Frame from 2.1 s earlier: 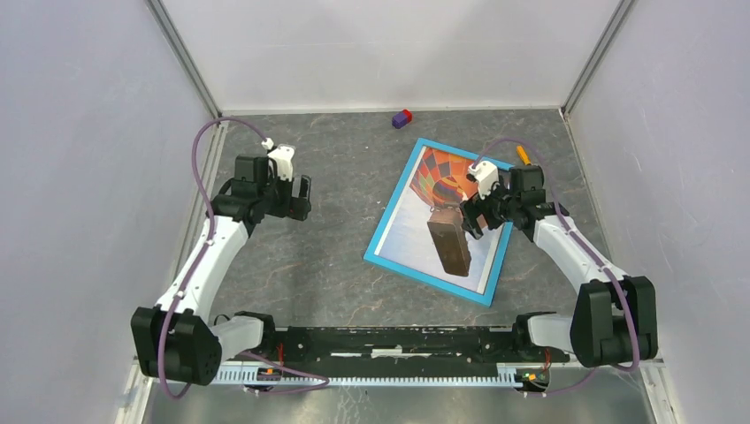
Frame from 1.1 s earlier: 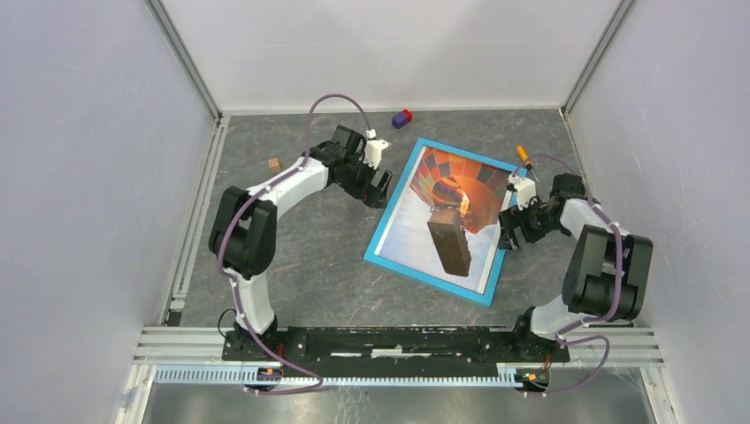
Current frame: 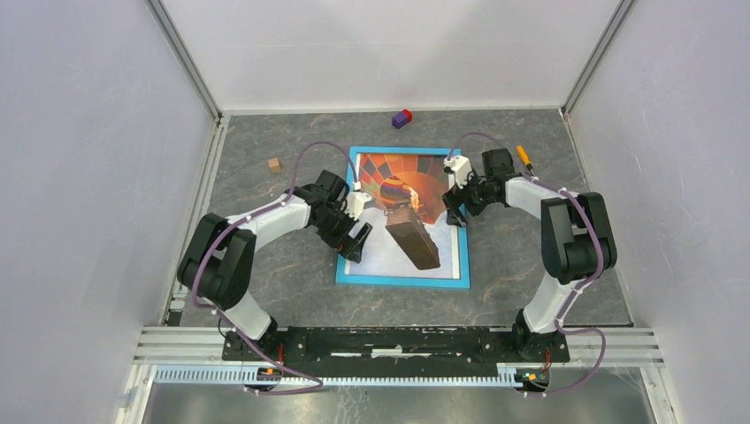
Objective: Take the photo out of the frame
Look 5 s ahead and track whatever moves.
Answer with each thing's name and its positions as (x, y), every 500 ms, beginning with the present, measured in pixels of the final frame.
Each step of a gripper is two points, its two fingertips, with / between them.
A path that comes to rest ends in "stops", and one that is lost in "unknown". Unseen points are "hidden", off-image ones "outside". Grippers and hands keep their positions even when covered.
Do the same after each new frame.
blue picture frame with photo: (405, 217) (393, 220) (393, 220) (393, 220) (393, 220) (395, 220) (395, 220) (392, 220) (394, 219) (399, 217) (420, 198)
robot's left gripper: (341, 243)/(360, 260) (326, 223)/(347, 240) (373, 247)/(378, 281) (397, 265)/(396, 293) (397, 282)/(397, 288) (400, 282)/(400, 286) (401, 281)/(401, 285) (400, 281)/(400, 285) (395, 264)/(399, 285) (359, 211)/(376, 236) (303, 192)/(331, 200)
robot's right gripper: (447, 222)/(463, 203) (440, 226)/(456, 210) (464, 229)/(482, 219) (461, 238)/(477, 232) (456, 245)/(471, 242) (452, 247)/(460, 251) (442, 248)/(446, 254) (435, 241)/(436, 247) (435, 242)/(436, 244) (444, 234)/(446, 235) (461, 202)/(465, 201)

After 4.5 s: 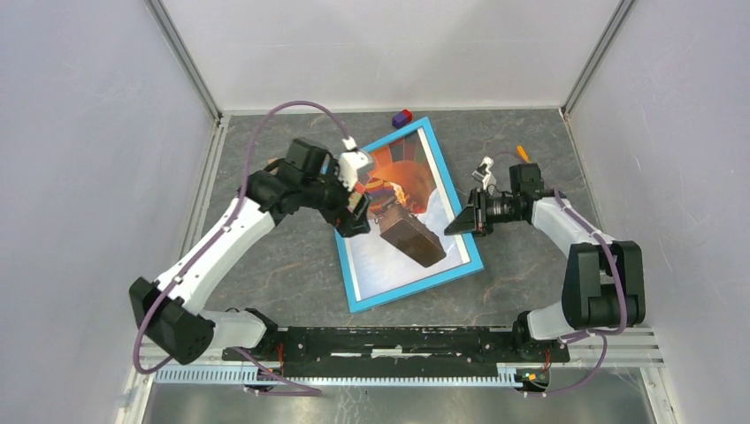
blue picture frame with photo: (400, 217) (421, 196) (443, 176) (419, 181) (380, 211) (383, 217) (386, 220) (390, 226) stops
robot's left gripper: (351, 206)/(370, 229) (300, 192)/(328, 198) (271, 186)/(299, 182) (262, 187)/(289, 178) (257, 189)/(284, 179) (260, 195)/(287, 186) (261, 199)/(289, 191) (266, 205)/(293, 200) (285, 220)/(310, 219) (302, 218)/(326, 221) (310, 229)/(330, 232)
robot's right gripper: (446, 230)/(448, 232) (463, 199)/(467, 196) (476, 165)/(481, 158) (447, 193)/(449, 185) (426, 234)/(426, 227) (421, 251)/(421, 244) (428, 277)/(426, 257) (418, 282)/(418, 248) (446, 229)/(462, 208) (448, 224)/(468, 212) (449, 237)/(467, 225)

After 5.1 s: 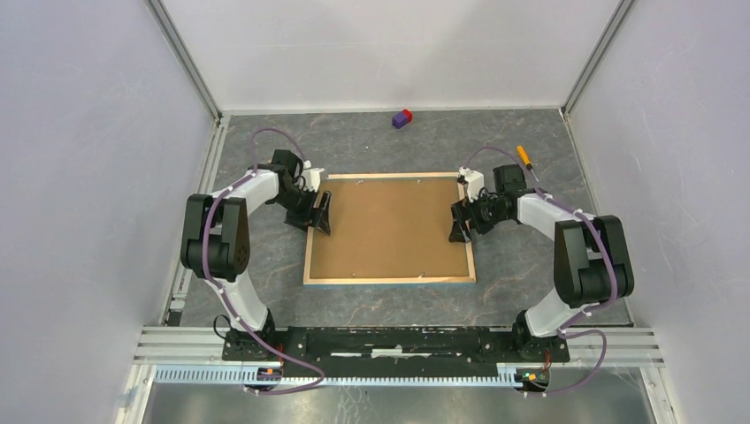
orange-handled screwdriver: (526, 160) (526, 160) hidden (526, 160) (520, 160) (472, 138) (390, 153) (352, 185) (348, 191) hidden hidden
robot's left gripper: (310, 230)/(330, 233) (302, 207)/(327, 214) (303, 209)/(328, 215) (303, 208)/(327, 215) (299, 200)/(324, 207) (284, 154)/(314, 166) (309, 163)/(331, 174) (334, 184)/(346, 185) (344, 190)/(348, 189) (346, 190)/(348, 189) (319, 191)/(323, 193)
robot's right gripper: (450, 238)/(468, 226) (503, 168)/(526, 153) (520, 176)/(541, 165) (525, 175)/(536, 170) (529, 174)/(529, 174) (501, 140)/(501, 140) (398, 156)/(398, 156) (360, 190)/(360, 190) (357, 192)/(357, 192) (355, 200)/(356, 186) (397, 249)/(398, 221)

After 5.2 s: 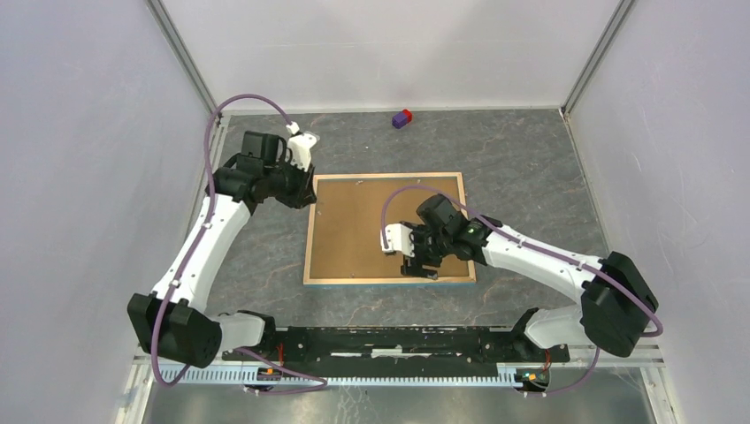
orange-handled screwdriver: hidden hidden (313, 203) hidden hidden hidden hidden hidden hidden hidden (340, 210)
robot's left gripper: (311, 196)/(315, 199) (309, 201)/(314, 203) (314, 203)/(318, 205) (312, 206)/(316, 209) (314, 208)/(318, 210) (313, 206)/(317, 208) (314, 205)/(318, 208) (315, 205)/(319, 208) (319, 203)/(323, 205) (322, 200)/(326, 203) (346, 202)/(350, 204)
robot's right gripper: (411, 274)/(409, 246) (408, 289)/(405, 264) (410, 291)/(407, 271) (407, 285)/(406, 278) (406, 284)/(406, 280) (406, 284)/(406, 280) (406, 285)/(406, 280) (406, 285)/(406, 280) (406, 285)/(406, 281) (407, 285)/(406, 281) (410, 297)/(404, 274)

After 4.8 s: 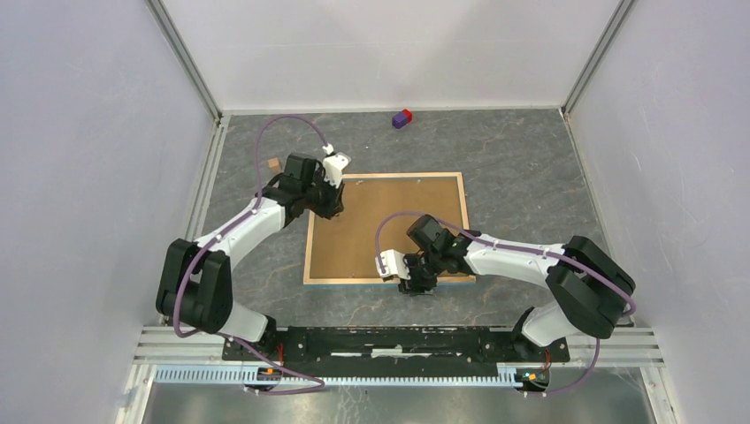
orange-handled screwdriver: (335, 211) (349, 208) (360, 209) (362, 214) (362, 215) (361, 216) hidden hidden hidden hidden hidden
robot's left gripper: (338, 205)/(342, 207) (355, 198)/(358, 199) (362, 197)/(364, 198) (356, 208)/(365, 213) (361, 209)/(366, 212) (363, 213)/(367, 215) (360, 213)/(362, 214) (317, 196)/(321, 197) (312, 199)/(316, 199) (308, 202)/(313, 203) (309, 205)/(314, 207)
robot's right gripper: (408, 295)/(405, 278) (380, 237)/(383, 206) (365, 220)/(365, 219) (363, 224)/(363, 224) (364, 229)/(364, 229) (364, 232)/(364, 232) (367, 244)/(368, 219) (394, 269)/(395, 242) (385, 292)/(382, 268) (375, 292)/(371, 269) (374, 291)/(371, 273)

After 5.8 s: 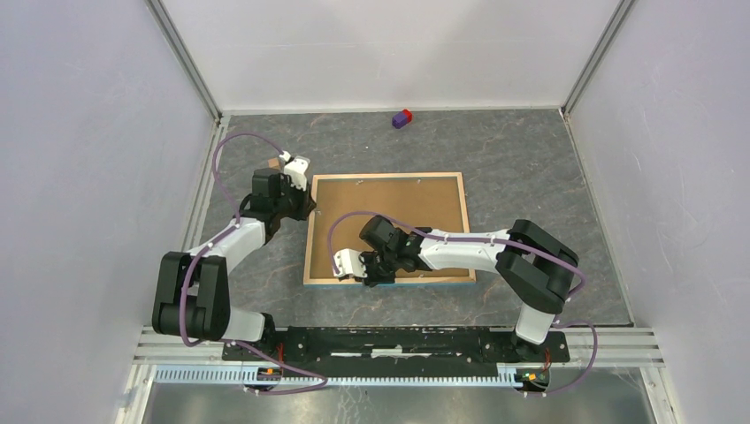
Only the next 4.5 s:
orange-handled screwdriver: (311, 205) (314, 206) (315, 208) (318, 210) (329, 206) (347, 211) (355, 214) (356, 214) hidden hidden
robot's left gripper: (312, 203)/(317, 205) (317, 203)/(320, 206) (321, 203)/(323, 207) (321, 208)/(323, 212) (331, 197)/(334, 199) (349, 202)/(352, 204) (357, 206)/(360, 209) (359, 211)/(362, 214) (353, 197)/(356, 199) (346, 188)/(350, 190)
robot's right gripper: (369, 282)/(369, 282) (369, 282)/(369, 282) (369, 282)/(369, 282) (371, 288)/(371, 288) (369, 271)/(368, 249) (360, 224)/(364, 198) (359, 221)/(359, 221) (361, 223)/(361, 223) (381, 230)/(385, 207) (438, 208)/(451, 194)

